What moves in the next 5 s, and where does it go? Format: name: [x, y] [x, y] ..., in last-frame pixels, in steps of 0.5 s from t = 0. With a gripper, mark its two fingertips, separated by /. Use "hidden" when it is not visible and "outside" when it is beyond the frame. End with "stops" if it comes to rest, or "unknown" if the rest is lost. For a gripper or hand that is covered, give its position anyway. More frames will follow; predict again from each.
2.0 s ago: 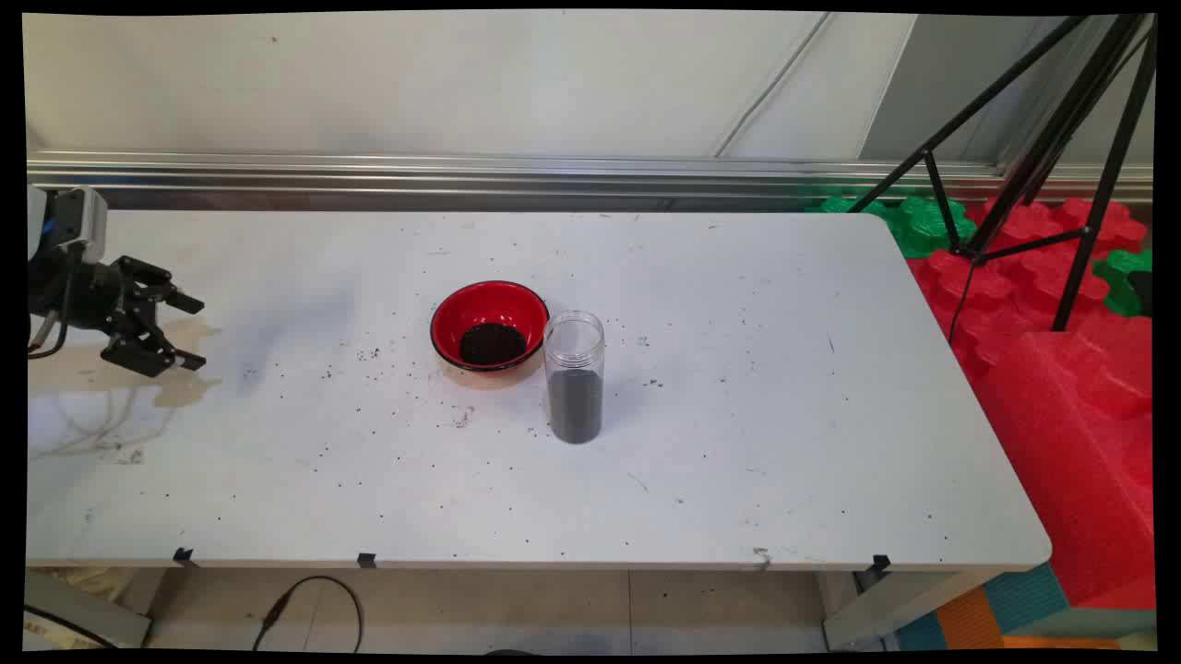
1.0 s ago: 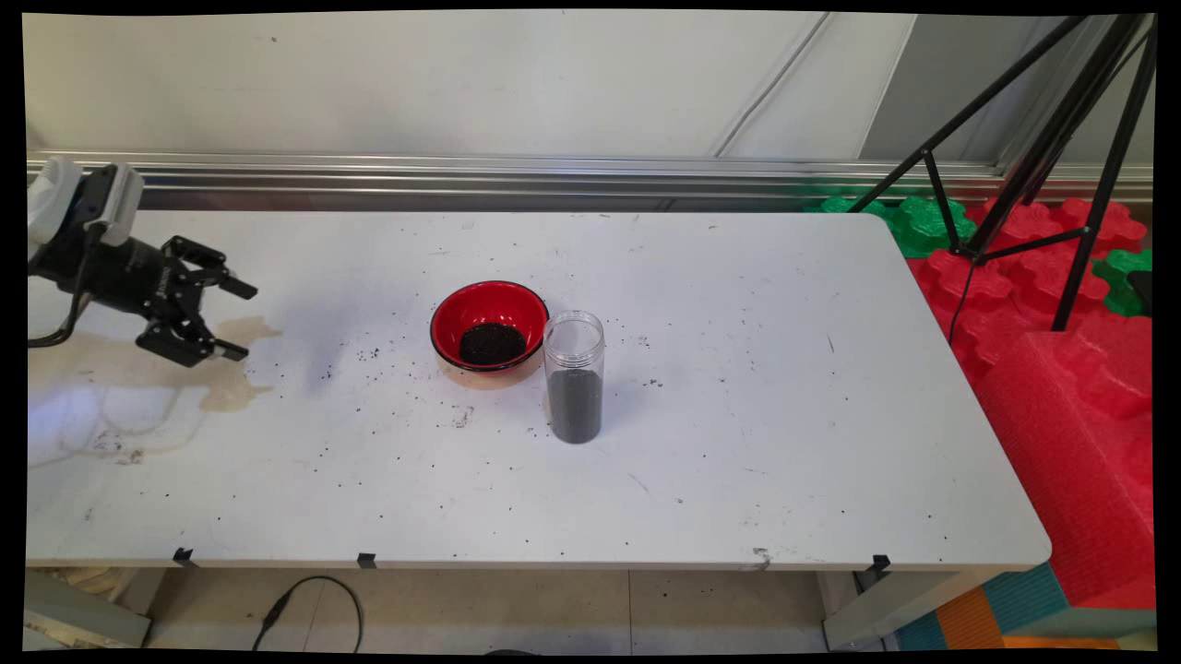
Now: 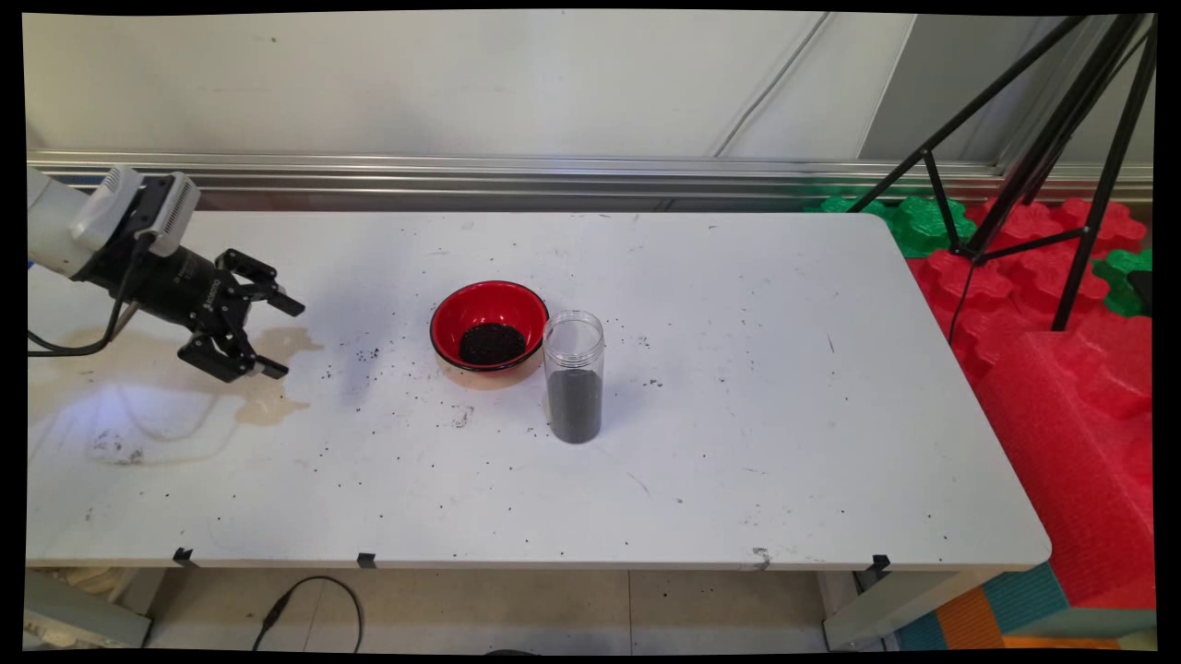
black two-finger gripper: [303, 310]/[286, 373] [328, 292]/[306, 359] [356, 275]/[330, 345] [378, 272]/[350, 342] [403, 275]/[370, 346] [432, 281]/[394, 351] [454, 290]/[415, 358] [476, 301]/[438, 367] [506, 312]/[468, 375] [532, 323]/[497, 382] [553, 325]/[520, 386]

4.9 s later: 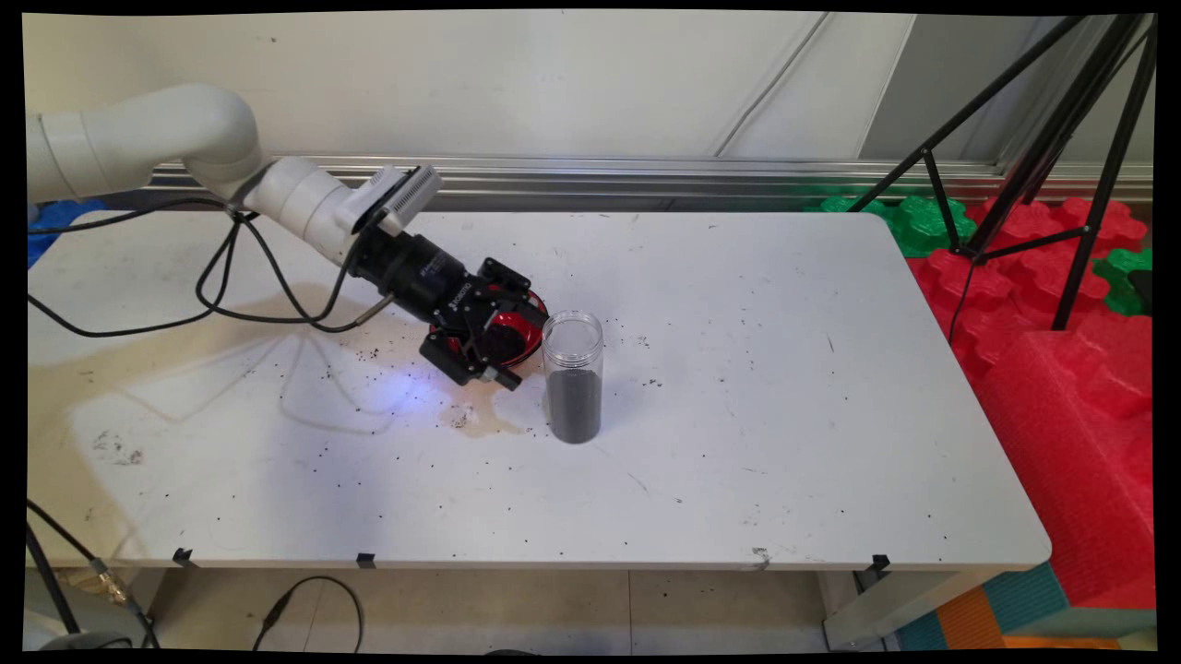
clear jar of dark granules: [574, 376] [574, 376] [574, 376] [577, 376] [580, 376] [583, 370] [587, 345] [593, 292] [597, 241] [589, 195] [571, 166]
black two-finger gripper: [550, 325]/[517, 386] [571, 330]/[541, 389] [589, 339]/[562, 394] [595, 345]/[575, 395] [601, 348]/[586, 395] [604, 343]/[594, 387] [606, 318]/[598, 362] [611, 265]/[607, 309] [614, 215]/[612, 257] [607, 170]/[606, 211] [590, 145]/[589, 184]

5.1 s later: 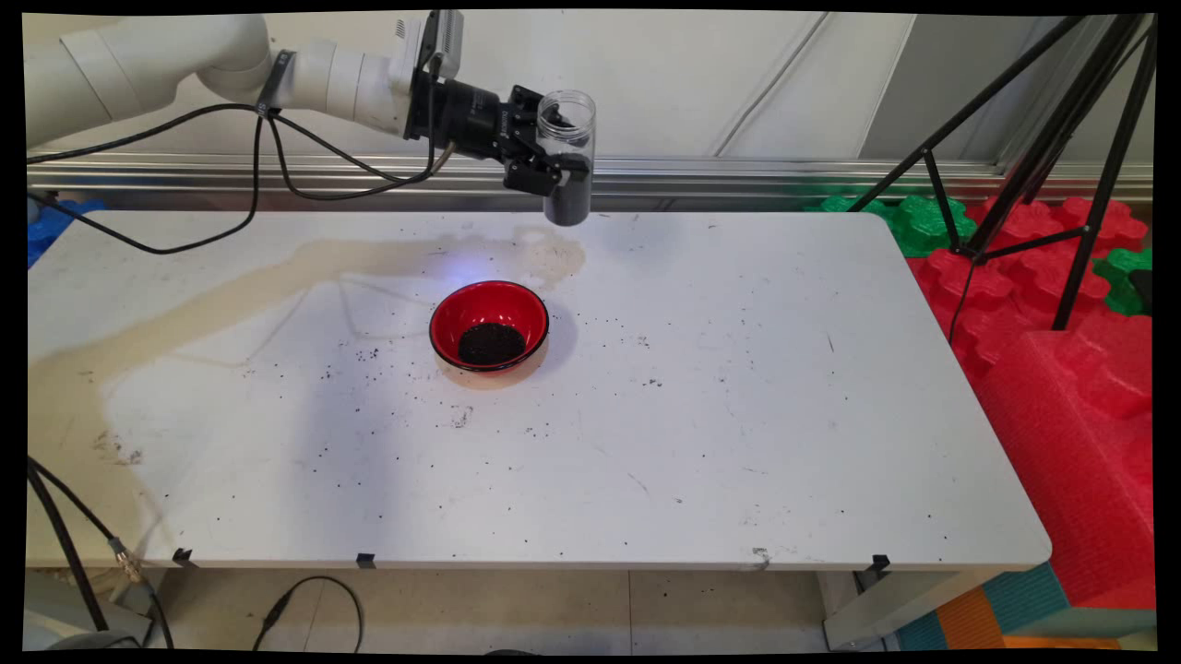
clear jar of dark granules: [567, 159] [549, 160] [530, 173] [516, 187] [504, 200] [494, 212] stops
black two-finger gripper: [585, 138]/[585, 177] [567, 137]/[565, 180] [550, 151]/[546, 194] [537, 169]/[530, 209] [527, 183]/[517, 221] [516, 195]/[507, 231] [512, 203]/[500, 236] [511, 208]/[497, 233] [511, 211]/[496, 230] stops

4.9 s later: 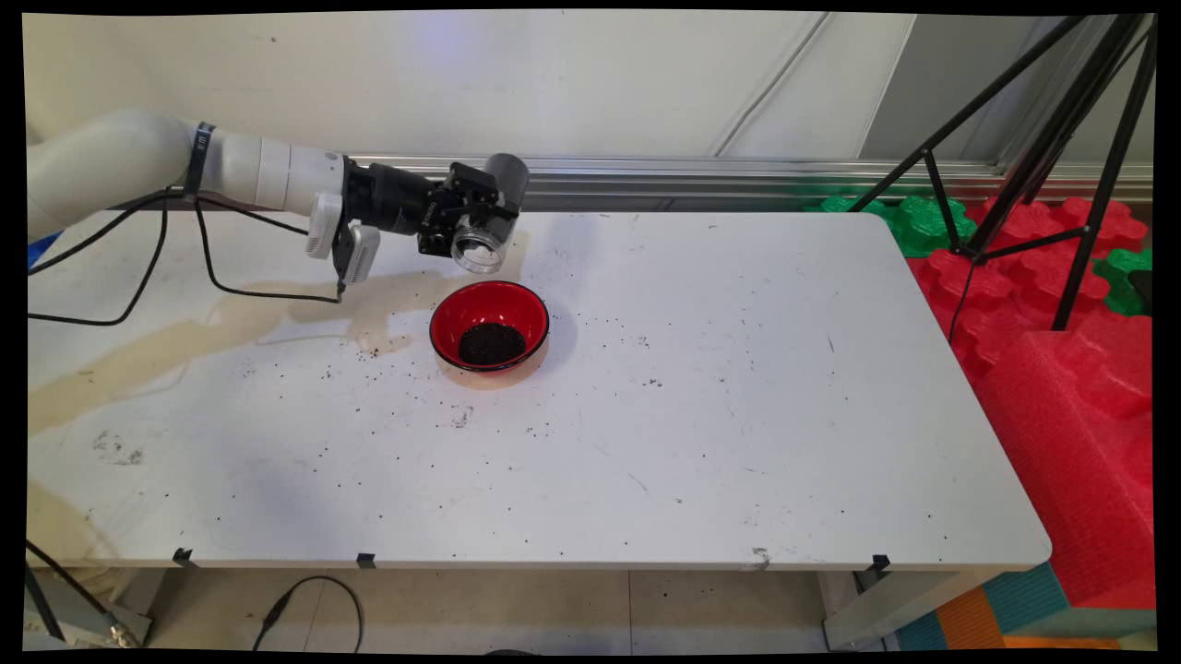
black two-finger gripper: [515, 216]/[496, 223] [517, 216]/[500, 215] [520, 214]/[504, 207] [520, 212]/[506, 201] stops

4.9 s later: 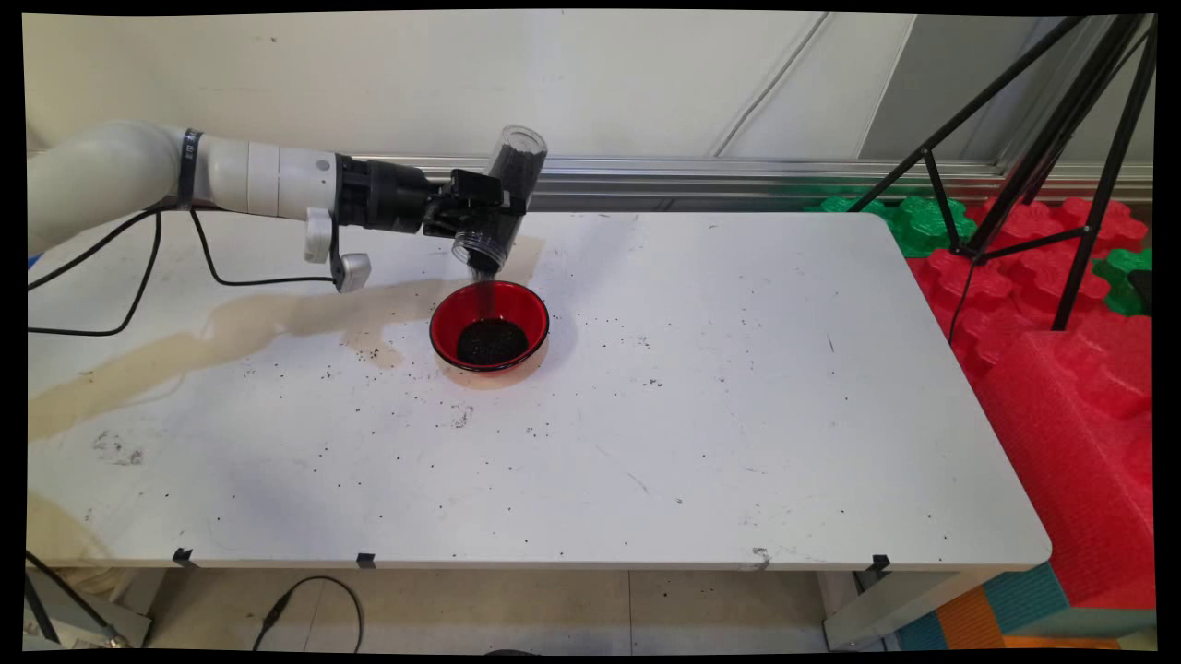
clear jar of dark granules: [500, 197] [502, 199] [502, 199] [502, 199] [501, 197] [497, 193] [492, 192] [487, 194] [485, 196] [485, 186] [485, 175]
black two-finger gripper: [519, 212]/[506, 194] [520, 214]/[507, 195] [520, 214]/[507, 195] [520, 214]/[507, 195] [520, 209]/[507, 198] [519, 196]/[505, 201] [516, 185]/[504, 206] [512, 178]/[502, 213] [509, 170]/[502, 215] [505, 161]/[504, 205] [502, 151]/[506, 195]

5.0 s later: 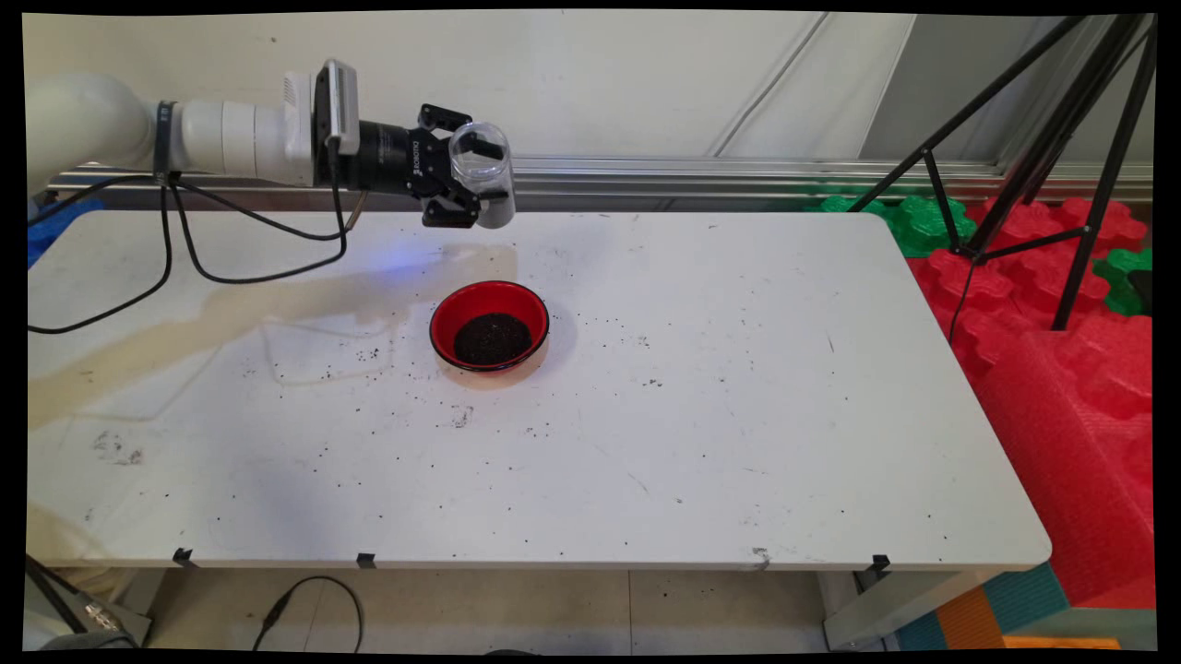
clear jar of dark granules: [485, 175] [488, 168] [490, 161] [501, 165] [516, 184] [532, 217] [544, 256] [551, 295] [552, 332] [553, 359] [550, 368]
black two-finger gripper: [502, 151]/[506, 195] [504, 145]/[511, 187] [505, 139]/[516, 178] [516, 143]/[527, 180] [531, 162]/[541, 197] [546, 194]/[556, 231] [558, 232]/[567, 272] [564, 271]/[571, 313] [568, 308]/[571, 351] [569, 335]/[571, 380] [567, 344]/[567, 389]

